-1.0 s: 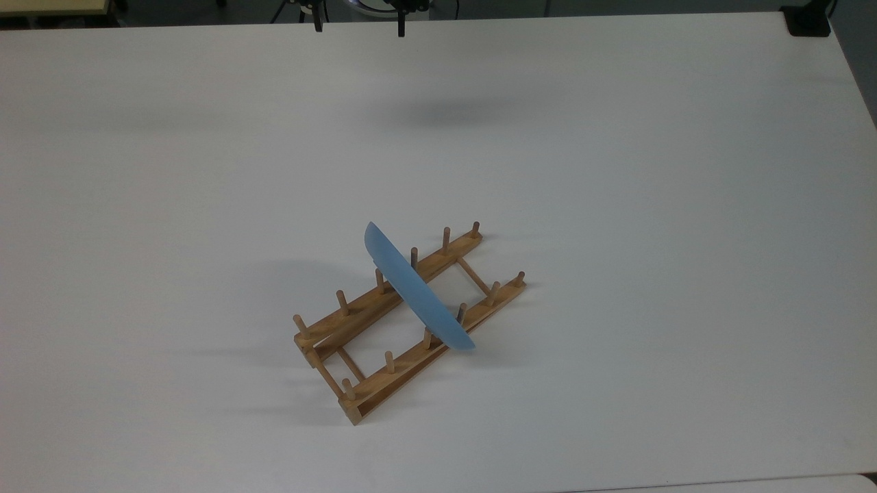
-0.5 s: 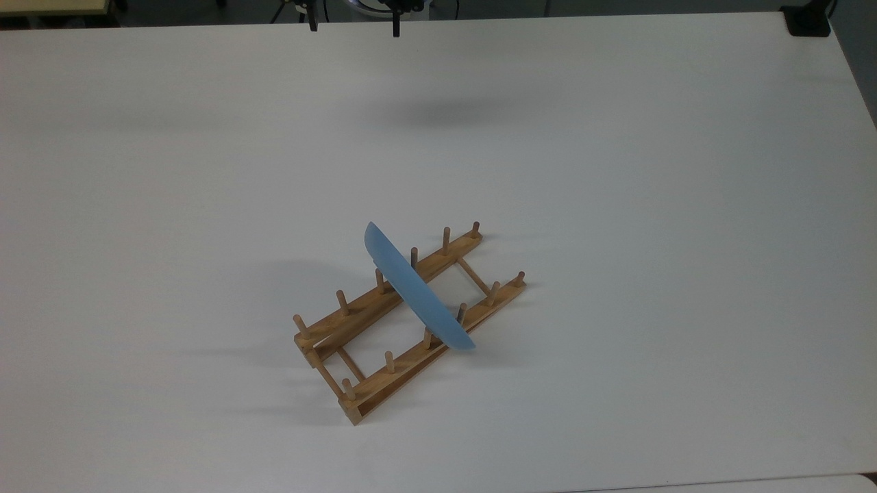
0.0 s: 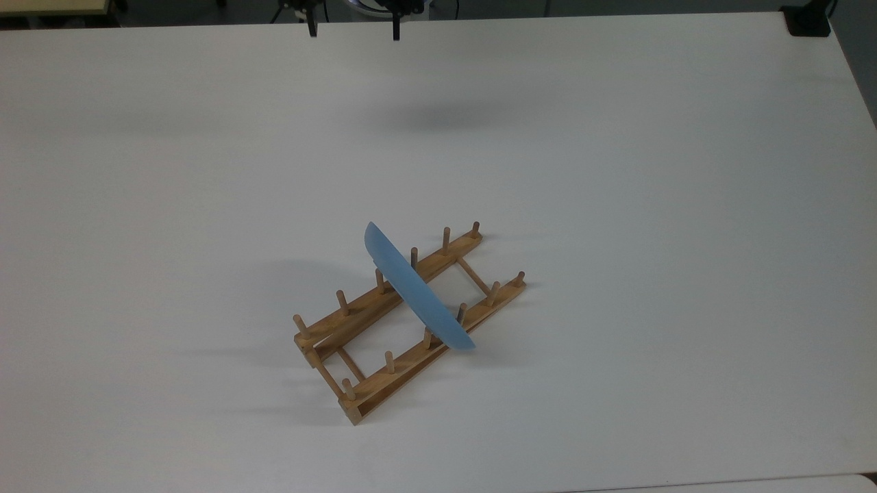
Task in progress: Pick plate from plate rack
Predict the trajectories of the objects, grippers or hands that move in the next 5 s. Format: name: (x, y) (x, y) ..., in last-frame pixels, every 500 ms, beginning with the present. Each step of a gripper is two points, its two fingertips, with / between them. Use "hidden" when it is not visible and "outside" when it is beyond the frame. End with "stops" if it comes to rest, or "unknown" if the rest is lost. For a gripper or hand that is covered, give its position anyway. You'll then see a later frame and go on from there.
blue plate: (418, 288) (418, 288) (418, 288) (418, 288) (418, 288) (417, 287) (414, 272) (421, 242) (426, 210) (438, 138) (432, 115)
gripper: (319, 26)/(395, 31) (320, 114)/(397, 115) (339, 187)/(409, 190) (354, 225)/(392, 231) (356, 231)/(383, 237) (364, 234)/(376, 236) (358, 227)/(363, 228) (334, 200)/(338, 202) (350, 187)/(354, 187) (366, 134)/(369, 133) (375, 123)/(377, 121)

